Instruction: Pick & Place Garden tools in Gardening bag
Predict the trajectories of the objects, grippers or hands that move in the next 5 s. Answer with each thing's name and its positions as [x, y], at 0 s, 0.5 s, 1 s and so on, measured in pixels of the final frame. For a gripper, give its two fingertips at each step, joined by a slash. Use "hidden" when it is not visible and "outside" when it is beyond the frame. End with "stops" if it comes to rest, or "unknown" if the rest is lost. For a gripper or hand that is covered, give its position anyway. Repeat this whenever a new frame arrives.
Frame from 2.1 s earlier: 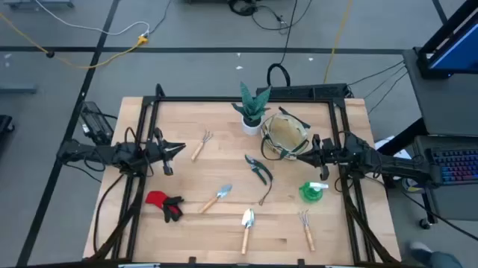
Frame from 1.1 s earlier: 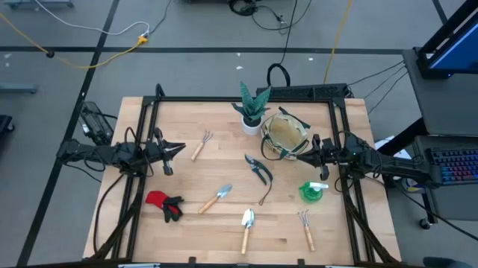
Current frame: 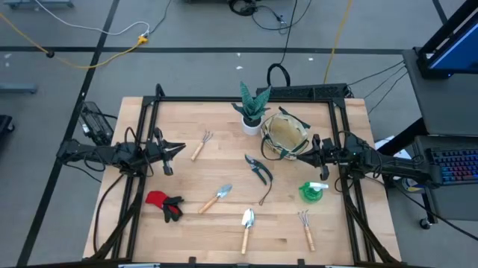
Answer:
robot's left gripper: [185, 144]/[186, 146] [185, 144]/[186, 146] [185, 144]/[186, 146] [185, 144]/[186, 146] [185, 144]/[186, 146] [185, 144]/[186, 146] [185, 144]/[186, 146] [185, 144]/[186, 146] [186, 145]/[186, 147] [183, 141]/[184, 145] [183, 134]/[186, 142]
robot's right gripper: [296, 159]/[296, 159] [296, 159]/[296, 159] [296, 159]/[296, 159] [296, 159]/[296, 159] [296, 159]/[296, 159] [296, 159]/[296, 159] [296, 159]/[296, 159] [296, 157]/[296, 157] [301, 137]/[301, 137] [298, 138]/[300, 132] [298, 137]/[299, 130]

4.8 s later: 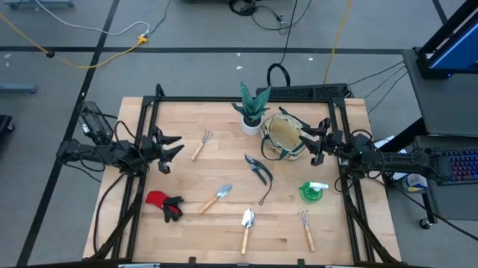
small hand rake with wooden handle: [202, 146] [202, 146] [202, 146] [202, 146] [202, 146] [202, 146] [202, 146] [202, 146] [203, 145] [209, 144] [222, 140]
robot's left gripper: [182, 137]/[184, 145] [191, 136]/[194, 143] [198, 136]/[203, 142] [197, 141]/[203, 147] [196, 142]/[202, 147] [196, 143]/[202, 148] [197, 145]/[203, 150] [199, 147]/[201, 149] [202, 147]/[205, 149] [214, 142]/[216, 144] [225, 140]/[227, 143]

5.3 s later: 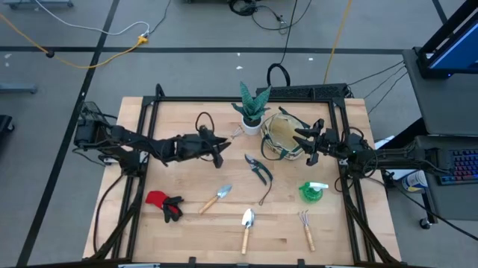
small hand rake with wooden handle: [230, 138] [234, 135] [235, 134] [235, 131] [233, 129] [233, 127] [234, 127] [236, 127] [240, 128] stops
robot's left gripper: [230, 139]/[232, 143] [232, 137]/[234, 141] [235, 134]/[236, 138] [237, 131]/[239, 135] [233, 125]/[236, 129] [234, 126]/[236, 129] [234, 126]/[236, 130] [235, 126]/[237, 130] [241, 128]/[243, 132] stops
robot's right gripper: [294, 135]/[295, 129] [295, 134]/[296, 128] [295, 128]/[296, 124] [290, 124]/[292, 120] [273, 123]/[274, 118] [255, 122]/[257, 117] [247, 122]/[249, 117] [245, 121]/[247, 115] [245, 121]/[247, 115] stops

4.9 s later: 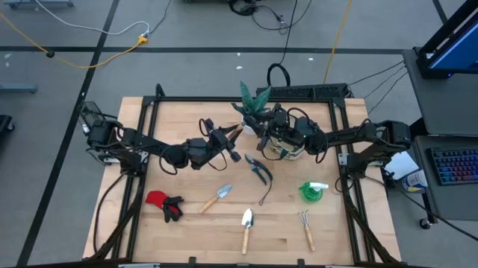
small hand rake with wooden handle: [240, 128] [240, 128] [241, 128] [242, 128] [244, 127] [247, 126] [256, 123] [265, 120] [273, 119] [280, 120] [284, 123]
robot's right gripper: [246, 118]/[248, 113] [247, 117]/[247, 116] [247, 117]/[247, 117] [246, 117]/[247, 117] [246, 118]/[246, 117] [248, 117]/[248, 117] [258, 114]/[258, 114] [267, 115]/[267, 115] [274, 111]/[274, 111] [280, 115]/[280, 115] [284, 120]/[284, 120]

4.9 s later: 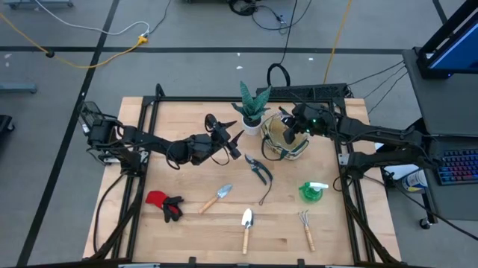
small hand rake with wooden handle: [284, 122] [286, 128] [285, 134] [284, 137] hidden hidden hidden hidden hidden hidden hidden
robot's left gripper: [237, 121]/[244, 130] [237, 121]/[244, 130] [237, 121]/[244, 130] [237, 121]/[244, 130] [237, 121]/[244, 130] [237, 122]/[244, 130] [236, 127]/[242, 135] [240, 143]/[244, 153] [235, 161]/[238, 171] [222, 179]/[224, 187] [211, 191]/[213, 199]
robot's right gripper: [283, 119]/[283, 119] [287, 127]/[287, 127] [284, 131]/[284, 131] [281, 133]/[281, 132] [280, 133]/[282, 132] [278, 133]/[281, 129] [277, 132]/[282, 127] [276, 135]/[279, 129] [274, 139]/[277, 134] stops

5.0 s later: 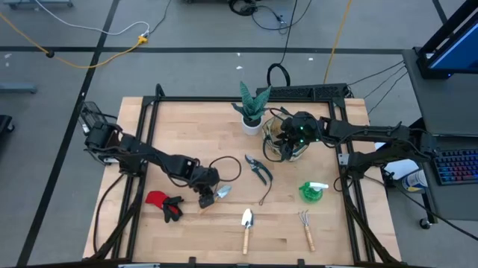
narrow trowel with wooden handle: [216, 199] [216, 199] [216, 198] [216, 198] [216, 197] [216, 197] [225, 191] [232, 180] [240, 166] [247, 149] [249, 138]
robot's left gripper: [211, 191]/[213, 199] [210, 198]/[212, 206] [210, 199]/[212, 208] [209, 197]/[211, 206] [209, 197]/[211, 206] [209, 197]/[210, 199] [218, 191]/[218, 194] [226, 180]/[227, 183] [238, 165]/[238, 168] [243, 149]/[244, 152] [246, 138]/[248, 141]
robot's right gripper: [274, 142]/[276, 137] [274, 142]/[276, 137] [274, 142]/[276, 137] [274, 142]/[276, 137] [274, 142]/[276, 137] [274, 142]/[276, 137] [270, 139]/[273, 134] [269, 139]/[271, 134] [265, 140]/[267, 135] stops

